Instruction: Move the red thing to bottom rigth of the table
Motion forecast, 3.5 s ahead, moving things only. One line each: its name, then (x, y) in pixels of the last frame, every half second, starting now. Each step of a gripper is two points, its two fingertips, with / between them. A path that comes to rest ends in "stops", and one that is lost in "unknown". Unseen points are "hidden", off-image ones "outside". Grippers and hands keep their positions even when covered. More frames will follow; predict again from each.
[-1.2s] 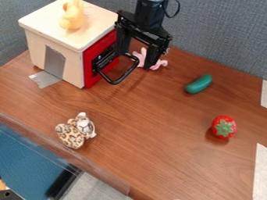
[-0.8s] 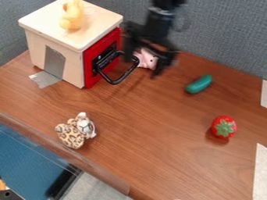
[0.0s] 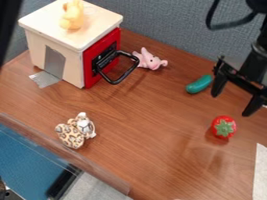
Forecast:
red toy strawberry: (224, 127) (224, 127) (224, 127) (226, 122) (221, 123) (196, 145) (169, 170) (166, 172)
black robot gripper: (214, 96)/(244, 115) (213, 110)/(242, 128) (211, 118)/(237, 135) (212, 116)/(238, 133) (205, 117)/(233, 137) (180, 138)/(207, 160) (153, 162)/(179, 186) (151, 159)/(179, 186)

